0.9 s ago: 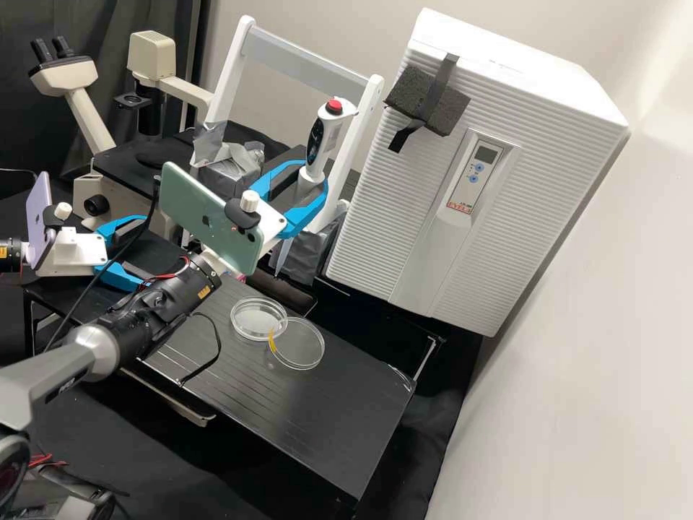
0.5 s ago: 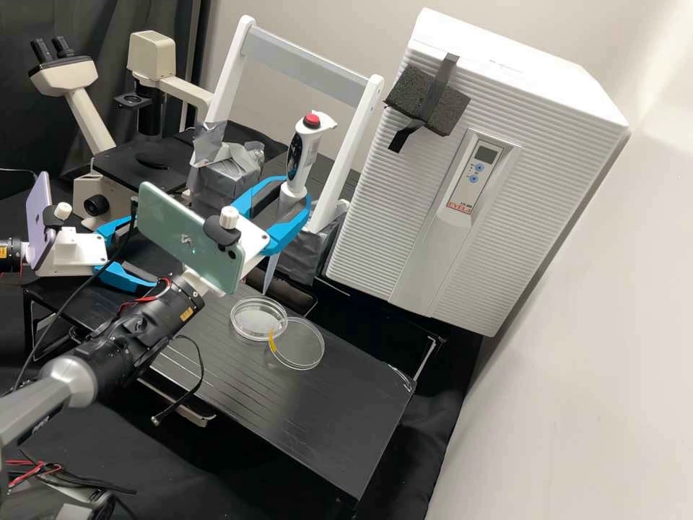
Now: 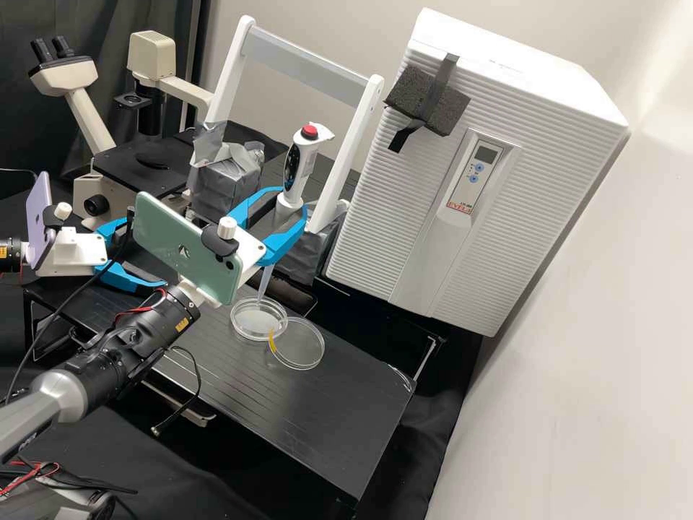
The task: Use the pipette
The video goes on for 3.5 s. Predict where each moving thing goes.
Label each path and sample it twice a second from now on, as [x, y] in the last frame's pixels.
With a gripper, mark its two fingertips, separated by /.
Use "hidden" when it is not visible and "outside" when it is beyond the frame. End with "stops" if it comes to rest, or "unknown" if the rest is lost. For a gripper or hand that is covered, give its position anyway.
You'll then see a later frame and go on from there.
white pipette with red button: [290, 199] [284, 187] [259, 117] [251, 65] [268, 79] [285, 92] [278, 107] [274, 117]
robot's left gripper: [150, 289]/[138, 224] [150, 290]/[139, 225] [149, 264]/[136, 200] [159, 207]/[137, 146] [156, 177]/[129, 117] [156, 176]/[130, 114] [151, 162]/[124, 100] [154, 163]/[127, 100]
robot's right gripper: [302, 214]/[275, 195] [298, 211]/[271, 191] [271, 134]/[241, 118] [266, 72]/[236, 62] [296, 107]/[270, 97] [304, 92]/[278, 82] [293, 102]/[268, 90] [292, 112]/[268, 100]

